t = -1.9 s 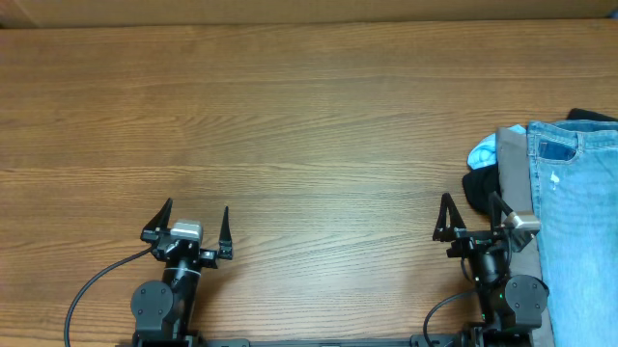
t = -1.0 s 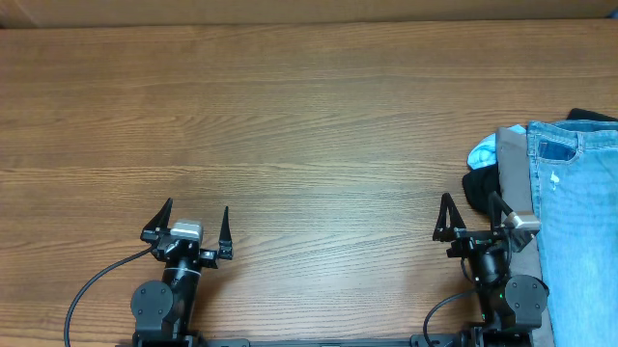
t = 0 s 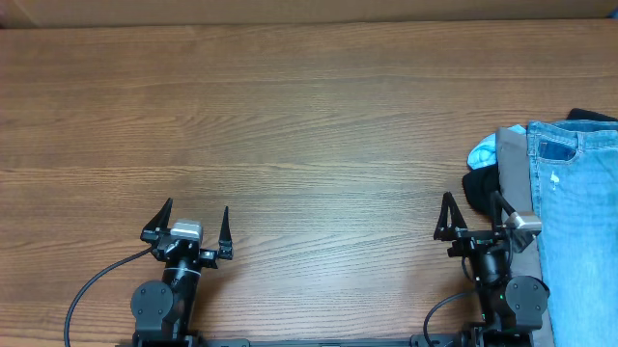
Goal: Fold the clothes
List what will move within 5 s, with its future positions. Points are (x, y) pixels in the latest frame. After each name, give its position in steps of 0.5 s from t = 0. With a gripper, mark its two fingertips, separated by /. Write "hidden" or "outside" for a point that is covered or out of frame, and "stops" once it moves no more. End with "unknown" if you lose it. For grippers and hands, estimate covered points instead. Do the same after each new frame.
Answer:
robot's left gripper: (171, 200)/(224, 207) (174, 200)/(226, 207) (152, 180)/(212, 188) (151, 120)/(211, 127) (178, 114)/(230, 121) (183, 115)/(234, 121) (183, 115)/(234, 121) (186, 117)/(236, 121) (187, 118)/(236, 121) (190, 121)/(239, 123) (190, 121)/(239, 123)
robot's right gripper: (446, 194)/(492, 193) (440, 196)/(483, 191) (460, 181)/(509, 179) (447, 131)/(495, 146) (499, 89)/(537, 117) (530, 107)/(551, 128) (525, 127)/(544, 146) (527, 129)/(548, 149) (528, 130)/(545, 146) (523, 124)/(543, 138) (524, 124)/(545, 139)

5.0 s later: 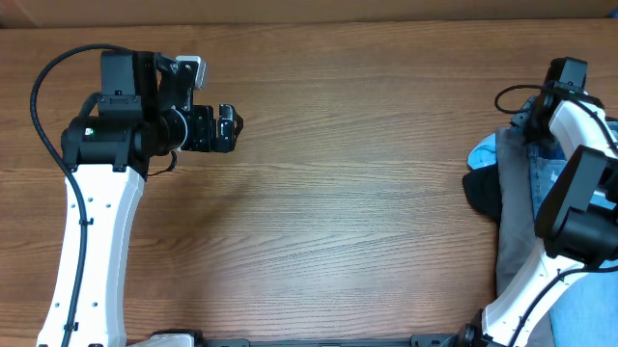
light blue jeans: (578, 231) (578, 231) (585, 227) (596, 206) (547, 177) (421, 201) (386, 219) stops
robot's left gripper: (190, 121)/(239, 123) (191, 125)/(239, 126) (191, 129)/(239, 130) (190, 131)/(238, 132) (146, 93)/(209, 97) (12, 72)/(116, 73) (23, 82)/(123, 83) (179, 62)/(231, 59) (239, 86)/(272, 87) (237, 86)/(270, 89) (249, 93)/(250, 93)
robot's right gripper: (524, 124)/(545, 139) (531, 135)/(542, 142) (563, 117)/(567, 120) (595, 102)/(598, 105) outside (187, 77)/(220, 65) (293, 12)/(356, 12) (451, 36)/(516, 54) (444, 64)/(506, 83) (448, 68)/(509, 88) (448, 72)/(509, 92)

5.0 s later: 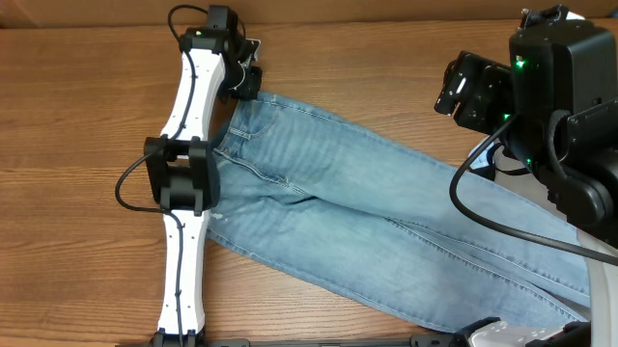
light blue jeans: (382, 220) (327, 206) (272, 192) (216, 178) stops
robot's left gripper: (249, 93)/(250, 93) (90, 92)/(92, 92) outside/(18, 57) outside outside/(4, 98) outside/(48, 162) outside/(37, 197) (7, 276)/(33, 223) (4, 273)/(30, 222) stops
robot's right gripper: (448, 72)/(509, 92) (449, 75)/(509, 94) (448, 73)/(510, 95) (485, 71)/(547, 106) (491, 115)/(550, 152) (451, 180)/(496, 211) (441, 237)/(464, 261) (437, 252)/(448, 267) (445, 262)/(446, 262) (446, 258)/(456, 271) (445, 265)/(456, 280)

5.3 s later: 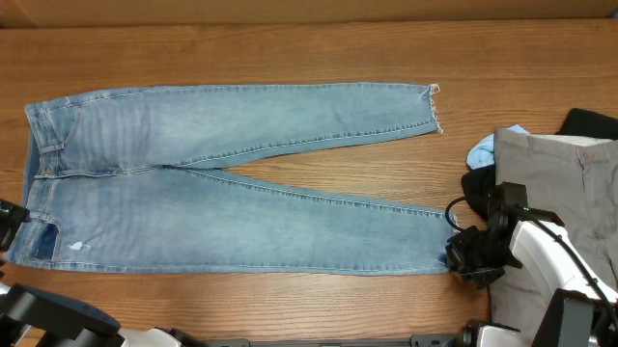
light blue jeans: (216, 180) (217, 177) (218, 175) (218, 173) (218, 173) (218, 173) (219, 173) (221, 172) (223, 171) (227, 174) (231, 176)
robot's left gripper: (3, 273)/(28, 221) (3, 273)/(28, 221) (19, 279)/(37, 236) (19, 286)/(31, 251) (24, 283)/(34, 256) (23, 282)/(32, 258) (32, 271)/(35, 264) (38, 272)/(39, 270) (15, 266)/(16, 264) outside outside
robot's right gripper: (448, 267)/(450, 270) (454, 260)/(454, 260) (465, 216)/(465, 216) (465, 216)/(465, 216) (465, 215)/(465, 216) (465, 215)/(465, 215) (465, 215)/(465, 215) (466, 215)/(466, 215) (486, 182)/(486, 182) (542, 143)/(542, 143) (523, 106)/(523, 106)

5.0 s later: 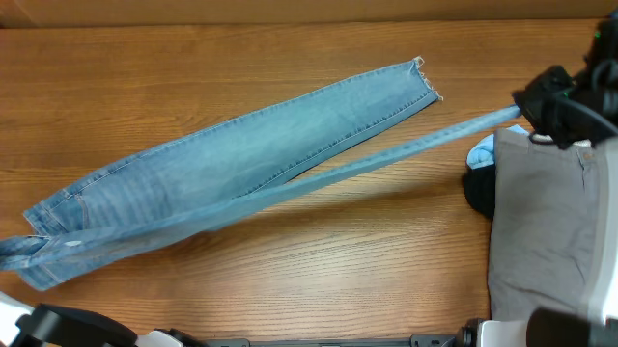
robot's left gripper: outside (14, 252)/(15, 250) (24, 226)/(27, 222) (26, 229)/(28, 225) (25, 230)/(28, 225) (25, 231)/(28, 225) (24, 232)/(28, 225) (21, 235)/(27, 225) (2, 232)/(16, 213) (19, 189)/(19, 189) (162, 142)/(162, 142)
robot's right gripper: (523, 106)/(523, 106) (485, 83)/(485, 83) (473, 66)/(473, 66) (452, 69)/(452, 69) (439, 49)/(439, 49) (433, 57)/(433, 57) (429, 50)/(430, 51) (435, 49)/(448, 71) (423, 91)/(441, 108) (425, 89)/(444, 106) (423, 105)/(443, 121)

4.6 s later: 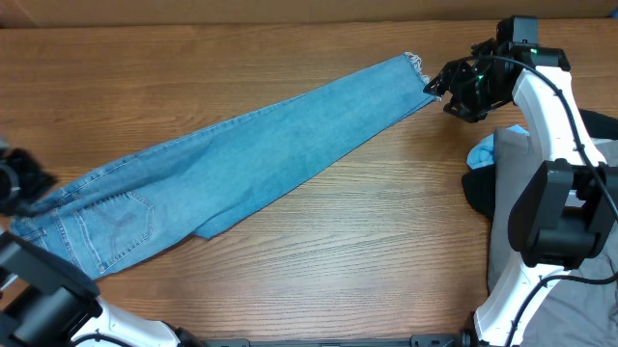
light blue jeans: (221, 171) (221, 171) (221, 171) (221, 171) (216, 172) (207, 173) (202, 169) stops
robot's left gripper: (54, 180)/(54, 180) (176, 144)/(176, 144) (158, 151)/(166, 152) (167, 148)/(184, 151) (182, 153)/(193, 156) (164, 149)/(165, 149) (148, 160)/(162, 160) (107, 129)/(135, 126) (111, 168)/(139, 158) (84, 188)/(110, 173) (84, 189)/(110, 173)
robot's right gripper: (424, 91)/(444, 107) (423, 105)/(443, 122) (423, 106)/(443, 122) (423, 105)/(443, 122) (423, 105)/(443, 122) (423, 104)/(443, 121) (423, 103)/(444, 121) (400, 88)/(418, 98) (405, 74)/(424, 84) (394, 80)/(411, 89) (402, 87)/(403, 88)

